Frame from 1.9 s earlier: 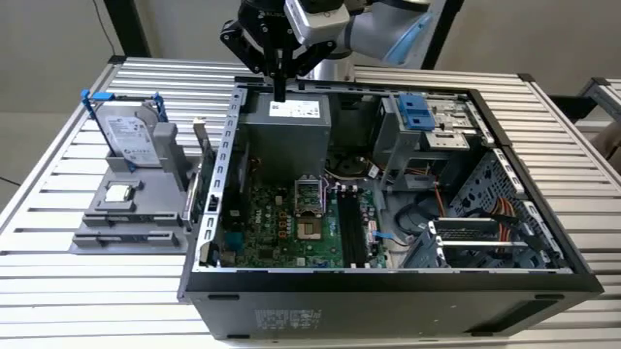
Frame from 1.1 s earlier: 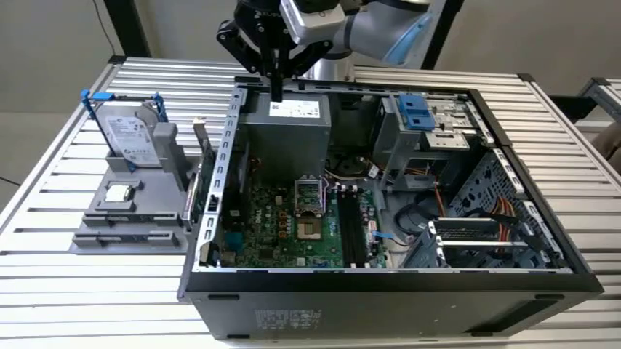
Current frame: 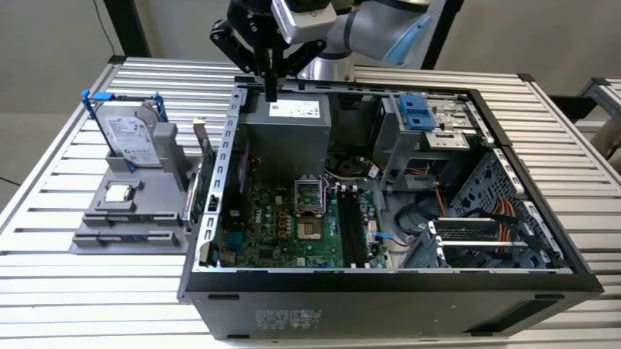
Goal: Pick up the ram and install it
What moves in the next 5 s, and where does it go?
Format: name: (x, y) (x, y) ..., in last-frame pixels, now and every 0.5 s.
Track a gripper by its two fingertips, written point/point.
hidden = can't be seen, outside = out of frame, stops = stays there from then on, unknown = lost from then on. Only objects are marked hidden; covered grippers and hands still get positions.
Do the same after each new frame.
gripper: (274, 97)/(274, 97) (271, 97)/(271, 97) (267, 97)/(267, 97) (263, 97)/(263, 97) (258, 97)/(258, 97) (252, 97)/(252, 97) (244, 96)/(244, 96) (237, 96)/(237, 96) (231, 96)/(231, 96) (225, 96)/(225, 96) (220, 96)/(220, 96)

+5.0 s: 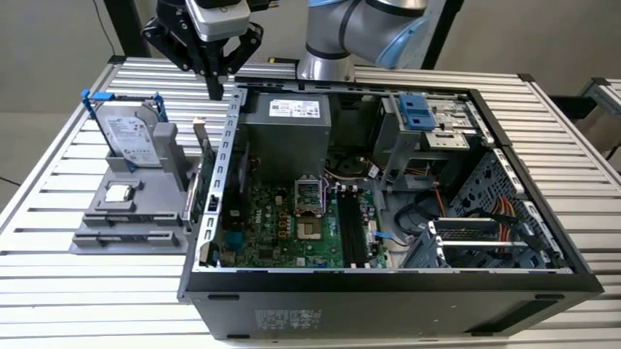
gripper: (220, 96)/(220, 96) (215, 96)/(215, 96) (212, 96)/(212, 96) (209, 95)/(209, 95) (205, 95)/(205, 95) (200, 95)/(200, 95) (194, 95)/(194, 95) (188, 95)/(188, 95) (182, 94)/(182, 94) (176, 94)/(176, 94) (170, 94)/(170, 94)

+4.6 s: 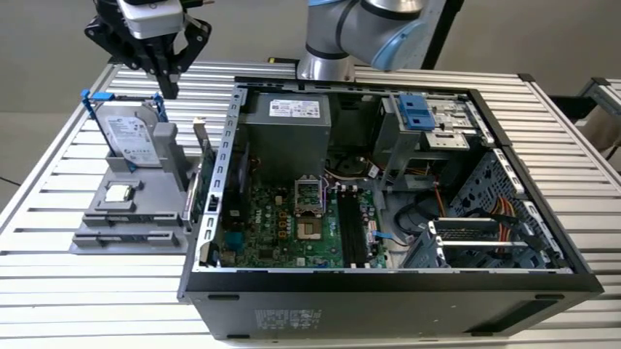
gripper: (175, 94)/(175, 94) (169, 94)/(169, 94) (164, 94)/(164, 94) (158, 94)/(158, 94) (152, 94)/(152, 94) (146, 93)/(146, 93) (140, 93)/(140, 93) (134, 93)/(134, 93) (127, 93)/(127, 93) (121, 93)/(121, 93) (115, 92)/(115, 92)

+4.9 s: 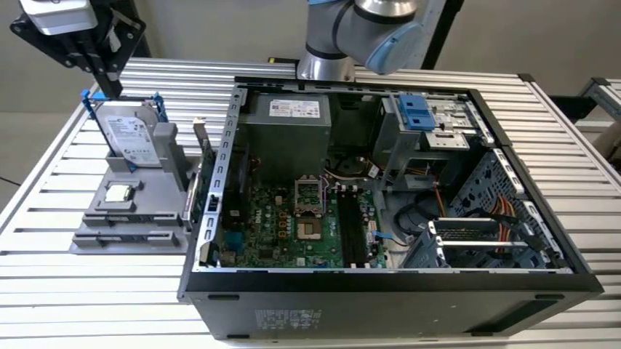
gripper: (117, 92)/(117, 92) (111, 92)/(111, 92) (106, 92)/(106, 92) (101, 92)/(101, 92) (97, 92)/(97, 92) (95, 92)/(95, 92) (95, 92)/(95, 92) (93, 96)/(93, 96) (90, 100)/(90, 100) (88, 104)/(88, 104) (85, 109)/(85, 109)

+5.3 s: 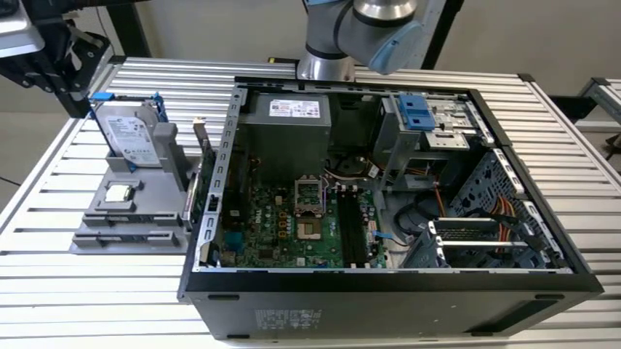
gripper: (83, 111)/(83, 111) (80, 116)/(80, 116) (77, 120)/(77, 120) (74, 126)/(74, 126) (72, 129)/(72, 129) stops

